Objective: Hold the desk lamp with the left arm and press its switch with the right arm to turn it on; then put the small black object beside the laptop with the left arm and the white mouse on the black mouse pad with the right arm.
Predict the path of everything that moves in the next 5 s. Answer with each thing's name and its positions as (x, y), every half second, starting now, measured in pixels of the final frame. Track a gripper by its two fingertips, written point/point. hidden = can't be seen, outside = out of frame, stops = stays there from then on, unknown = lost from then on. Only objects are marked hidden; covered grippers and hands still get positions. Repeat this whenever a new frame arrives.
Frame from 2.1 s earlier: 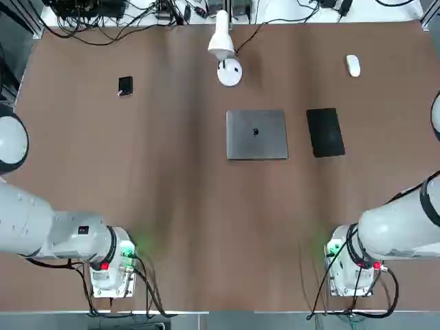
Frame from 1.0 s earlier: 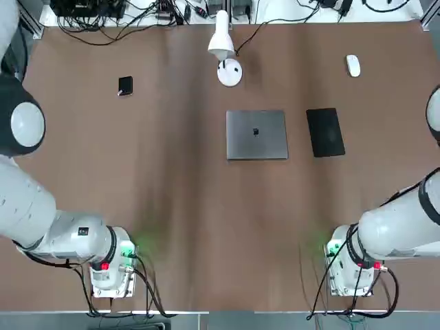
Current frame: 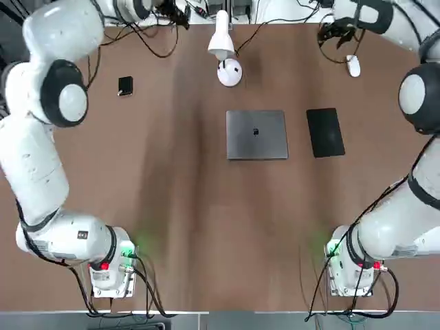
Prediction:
left gripper: (187, 29)/(190, 21) (200, 43)/(204, 35) (212, 56)/(218, 48) (219, 64)/(225, 56) (221, 69)/(227, 60) (223, 73)/(229, 64) (224, 73)/(229, 64) (223, 69)/(227, 63) stops
right gripper: (320, 46)/(338, 48) (289, 48)/(302, 52) (258, 50)/(266, 55) (244, 53)/(249, 58) (240, 56)/(244, 61) (236, 60)/(239, 64) (233, 62)/(236, 64) (232, 61)/(234, 64) (231, 63)/(234, 66) stops

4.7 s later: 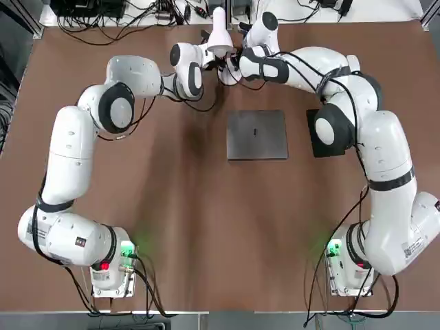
left gripper: (223, 67)/(226, 63) (224, 69)/(227, 65) (225, 70)/(228, 65) (225, 70)/(228, 65) (225, 70)/(228, 65) (225, 70)/(228, 65) (225, 70)/(228, 65) (224, 70)/(228, 65) (219, 73)/(227, 67) (196, 67)/(207, 64) (163, 57)/(177, 57)
right gripper: (231, 66)/(234, 68) (233, 65)/(235, 67) (234, 65)/(237, 67) (234, 65)/(237, 67) (234, 66)/(237, 68) (234, 68)/(237, 70) (234, 67)/(236, 69) (250, 56)/(253, 58) (284, 41)/(294, 42) (327, 39)/(343, 35) (342, 49)/(358, 43)

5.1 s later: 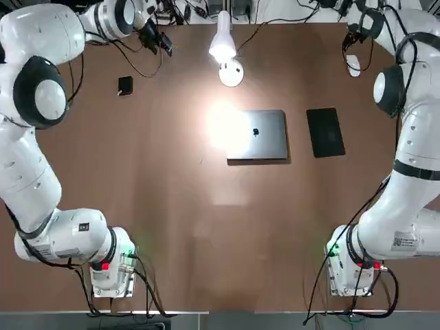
small black box: (125, 86) (125, 86) (125, 86) (125, 86) (125, 86) (125, 86) (125, 86) (125, 86) (125, 86) (135, 87) (160, 98)
white computer mouse: (353, 65) (353, 65) (353, 65) (351, 64) (345, 66) (338, 98) (333, 113) (328, 121) (327, 124) stops
left gripper: (156, 54)/(170, 56) (134, 61)/(149, 62) (116, 69)/(133, 69) (110, 79)/(127, 77) (111, 85)/(127, 82) (114, 87)/(130, 84) (116, 88)/(131, 85) (117, 89)/(133, 86) (118, 88)/(133, 85) (128, 87)/(143, 85) (152, 98)/(167, 96)
right gripper: (344, 52)/(360, 45) (345, 60)/(360, 56) (346, 65)/(361, 63) (344, 64)/(359, 62) (337, 63)/(352, 64) (331, 95)/(345, 96) (326, 106)/(341, 107) (321, 110)/(339, 111) (322, 97)/(340, 97) (334, 64)/(353, 64) (350, 39)/(371, 39)

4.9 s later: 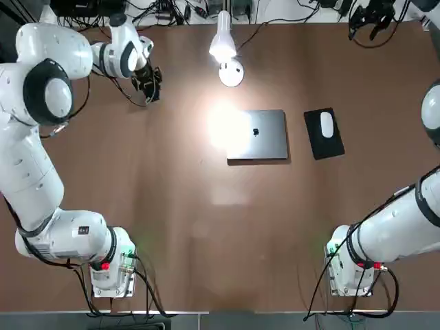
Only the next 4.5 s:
small black box: (153, 93) (188, 121) (198, 131) (201, 126) stops
left gripper: (145, 93)/(160, 90) (181, 121)/(196, 118) (190, 131)/(206, 128) (194, 126)/(209, 123) (192, 120)/(209, 118) (187, 113)/(205, 112) (167, 96)/(187, 95) (149, 80)/(169, 79) outside outside

